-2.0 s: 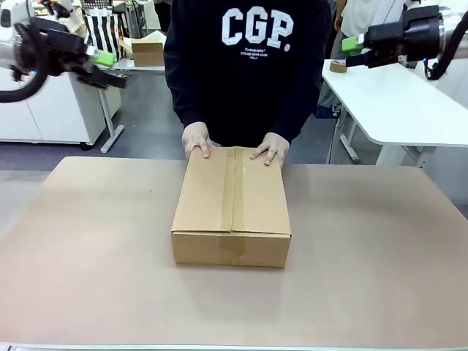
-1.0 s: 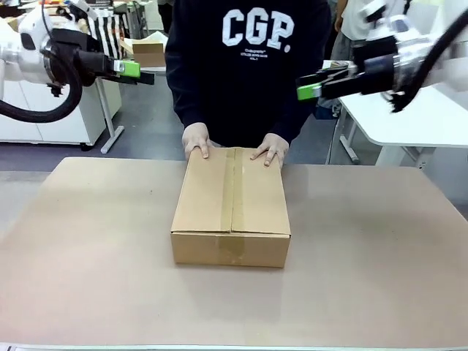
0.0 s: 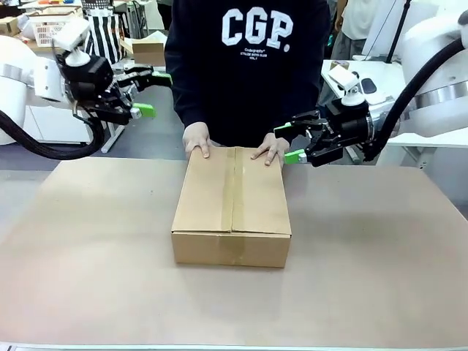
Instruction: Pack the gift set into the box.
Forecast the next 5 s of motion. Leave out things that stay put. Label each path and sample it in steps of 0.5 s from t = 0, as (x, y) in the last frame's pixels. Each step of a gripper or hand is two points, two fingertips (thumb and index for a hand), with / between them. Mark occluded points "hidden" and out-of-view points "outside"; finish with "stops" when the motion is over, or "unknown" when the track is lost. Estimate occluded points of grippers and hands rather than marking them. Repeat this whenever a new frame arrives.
hand on the left: (206, 156)/(187, 159) (206, 156)/(187, 159) (206, 156)/(187, 159) (206, 156)/(187, 159) (206, 156)/(187, 159) (206, 156)/(187, 159) (206, 157)/(187, 159) (228, 149)/(215, 153) (261, 137)/(256, 145) outside (344, 61)/(347, 67)
hand on the right: (252, 158)/(266, 165) (252, 158)/(266, 165) (252, 158)/(266, 165) (252, 158)/(266, 165) (252, 158)/(266, 165) (252, 158)/(266, 165) (252, 158)/(266, 165) (261, 153)/(272, 161) (276, 147)/(281, 157) (279, 152)/(283, 159) (290, 134)/(294, 141)
robot's left gripper: (158, 113)/(172, 83) (186, 190)/(197, 161) (200, 199)/(209, 171) (207, 204)/(214, 179) stops
robot's right gripper: (274, 137)/(284, 159) (267, 172)/(269, 194) (264, 177)/(264, 197) (252, 181)/(253, 202) stops

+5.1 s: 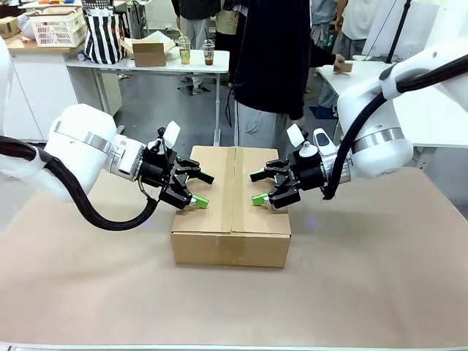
brown packing tape roll: (342, 67) (312, 86) (261, 53) (255, 67) (249, 81) (243, 95) (234, 109) (235, 120) (238, 127) (238, 129) (236, 132)
hand on the left: (344, 61)/(347, 67) (309, 74)/(317, 83) (255, 34)/(263, 45) (252, 45)/(258, 54) (248, 56)/(253, 62) (245, 67)/(248, 71) (239, 100)/(244, 110) (236, 195)/(242, 208) (241, 254)/(243, 268) (238, 266)/(238, 279) (233, 262)/(233, 272)
hand on the right: (292, 130)/(296, 137) outside (268, 50)/(258, 63) (262, 60)/(255, 75) (256, 70)/(252, 87) (250, 80)/(249, 99) (234, 87)/(236, 104) (234, 104)/(223, 109) (238, 113)/(223, 114) (238, 117)/(224, 116) (235, 119)/(224, 120)

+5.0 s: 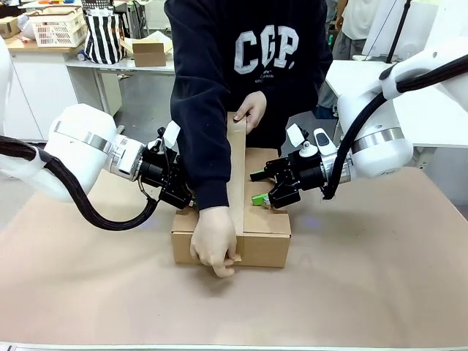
brown packing tape roll: (236, 132) (237, 133) (236, 131) (235, 129) (234, 129) (236, 133) (240, 137) (244, 140) (267, 143) (287, 152) (288, 149)
hand on the left: (233, 262)/(233, 272) (259, 211)/(238, 240) (256, 198)/(239, 225) (254, 186)/(239, 210) (251, 173)/(240, 195) (249, 162)/(241, 183) (245, 156)/(242, 174) (241, 150)/(242, 164) (238, 148)/(242, 159) (237, 148)/(242, 159) outside
hand on the right: (235, 119)/(224, 120) (237, 122)/(226, 121) (235, 120)/(225, 119) (234, 117)/(225, 116) (233, 116)/(225, 116) (235, 124)/(227, 124) (237, 129)/(230, 129) (239, 133)/(234, 133) (260, 136)/(254, 137) (282, 147)/(277, 147) (282, 137)/(287, 148)

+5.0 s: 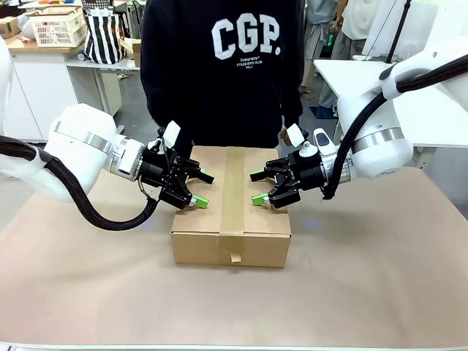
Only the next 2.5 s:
hand on the right: (282, 137)/(287, 148) (281, 143)/(287, 154) outside outside outside (292, 162)/(299, 168)
robot's left gripper: (208, 206)/(214, 182) (208, 206)/(214, 182) (208, 206)/(214, 182) (208, 206)/(214, 182) (203, 198)/(209, 177) (141, 160)/(149, 160)
robot's right gripper: (250, 180)/(252, 201) (250, 180)/(252, 201) (250, 180)/(252, 201) (250, 180)/(252, 201) (250, 181)/(254, 198) (327, 158)/(327, 152)

